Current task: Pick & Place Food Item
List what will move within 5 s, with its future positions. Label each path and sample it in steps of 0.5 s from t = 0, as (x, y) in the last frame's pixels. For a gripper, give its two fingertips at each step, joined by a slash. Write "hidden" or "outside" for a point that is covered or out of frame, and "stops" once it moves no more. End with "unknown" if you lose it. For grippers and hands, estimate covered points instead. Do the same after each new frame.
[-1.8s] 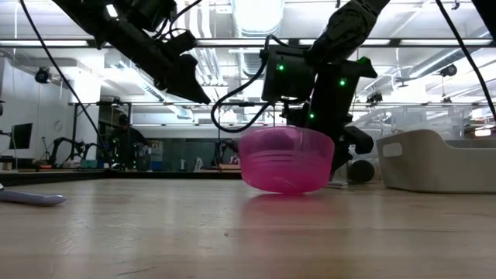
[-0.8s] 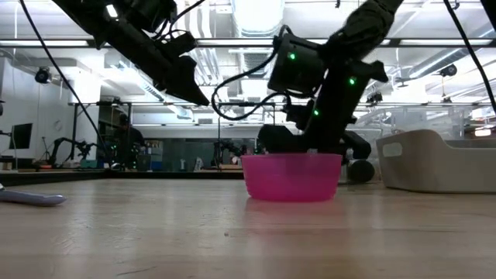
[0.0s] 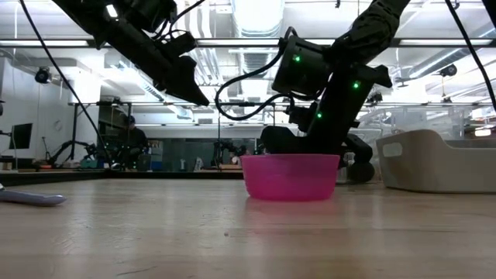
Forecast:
metal spoon: (310, 184) (310, 184) (309, 178) (305, 156) (301, 133) (363, 80) (441, 90) (451, 115) hidden hidden hidden
robot's right gripper: (292, 187)/(304, 187) (296, 188)/(299, 188) (295, 187)/(299, 187) (293, 176)/(297, 176) (289, 132)/(293, 133) (370, 72)/(371, 74) (491, 65)/(491, 67) (489, 110)/(488, 109) (468, 146)/(466, 143) (463, 162)/(462, 155) (455, 158)/(454, 144)

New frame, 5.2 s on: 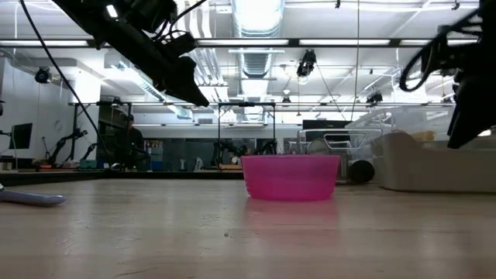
robot's left gripper: (201, 104)/(207, 105) (201, 104)/(207, 105) (201, 104)/(207, 105) (201, 104)/(207, 105) (201, 104)/(207, 105) (201, 104)/(207, 105) (191, 122)/(202, 107) (121, 114)/(138, 92) (30, 113)/(58, 96) outside/(10, 125) outside
robot's right gripper: (452, 149)/(452, 137) (412, 92)/(419, 102) (366, 26)/(360, 50) (354, 18)/(343, 45) (354, 22)/(342, 44) stops

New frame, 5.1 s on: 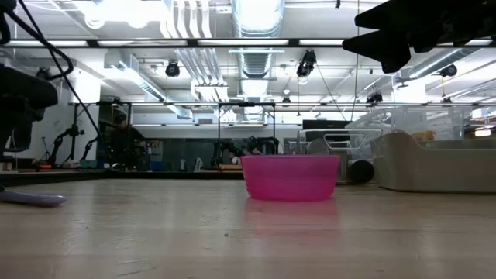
purple-handled scoop: (20, 197) (26, 198) (32, 199) (49, 195) (99, 165) (169, 122) (246, 128) (322, 134) (330, 148) (333, 163) (332, 175)
robot's left gripper: outside outside outside/(4, 190) (17, 189)/(19, 187) (67, 165)/(67, 165) (131, 100)/(131, 100) (212, 104)/(212, 104) (282, 112)/(282, 112) (297, 138)/(297, 138) (294, 142)/(294, 142) (289, 154)/(289, 154)

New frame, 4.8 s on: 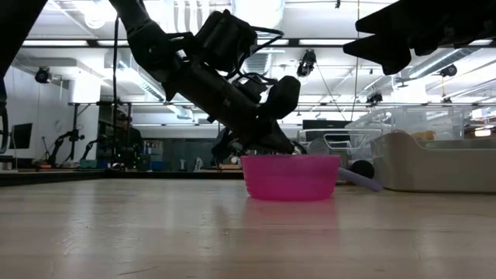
purple-handled scoop: (335, 172) (327, 180) (325, 182) stops
robot's left gripper: (290, 151)/(290, 151) (276, 169)/(276, 169) (273, 175)/(276, 173) (267, 179)/(282, 171) (261, 159)/(282, 148) (213, 99)/(226, 85) (166, 85)/(171, 68) (164, 89)/(169, 72) (163, 92)/(169, 75) (158, 100)/(164, 85) (157, 103)/(163, 88)

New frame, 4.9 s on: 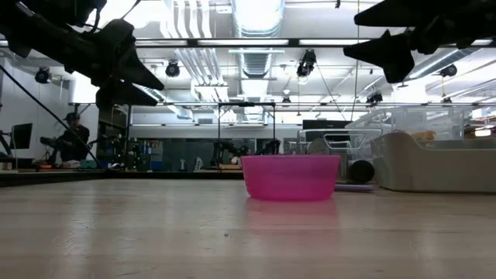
robot's right gripper: (353, 22)/(343, 51) (322, 46)/(327, 68) (283, 85)/(305, 96) (255, 129)/(284, 129) (257, 161)/(287, 156) (270, 176)/(301, 169) (274, 177)/(304, 169) (258, 174)/(288, 169) (268, 185)/(296, 179) (276, 185)/(289, 182) (282, 184)/(282, 184)

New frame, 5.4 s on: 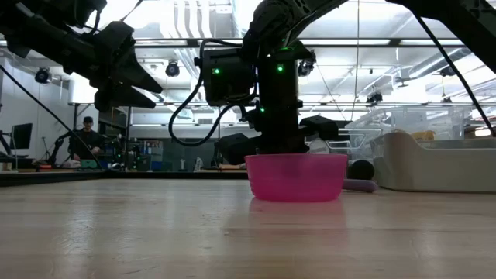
purple-handled scoop: (327, 183) (325, 171) (333, 133) (373, 78) (417, 71) (448, 93) (454, 119) hidden hidden hidden hidden
robot's right gripper: (280, 184)/(281, 184) (277, 169)/(278, 168) (282, 140)/(283, 140) (314, 87)/(315, 87) (365, 71)/(366, 71) (400, 105)/(400, 104) (399, 139)/(400, 139) (395, 148)/(395, 148) (387, 150)/(393, 147) (384, 151)/(393, 146) (364, 136)/(374, 135)

